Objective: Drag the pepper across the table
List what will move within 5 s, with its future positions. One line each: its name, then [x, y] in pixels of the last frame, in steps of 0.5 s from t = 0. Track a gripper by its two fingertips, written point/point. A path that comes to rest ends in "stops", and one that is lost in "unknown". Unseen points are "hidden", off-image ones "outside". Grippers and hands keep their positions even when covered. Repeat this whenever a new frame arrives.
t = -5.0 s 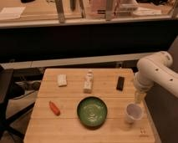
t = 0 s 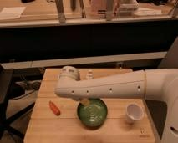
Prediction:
robot's right gripper: [88, 104]/[73, 91] [85, 106]/[69, 95] [83, 107]/[68, 97] [77, 105]/[69, 100] [72, 104]/[69, 102] [71, 104]/[68, 102] [70, 104]/[66, 102] [71, 104]/[64, 102] stops

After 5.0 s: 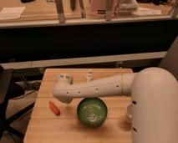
robot's right gripper: [70, 103]/[62, 101] [69, 102]/[63, 101] [68, 102]/[64, 101] [67, 102]/[64, 101] [66, 101]/[64, 101] [65, 101]/[63, 100] stops

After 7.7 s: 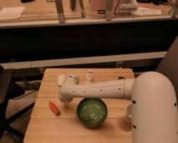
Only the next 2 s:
robot's right gripper: [65, 102]/[64, 101] [65, 103]/[63, 102] [69, 102]/[55, 100] [66, 103]/[47, 103] [62, 105]/[42, 108]

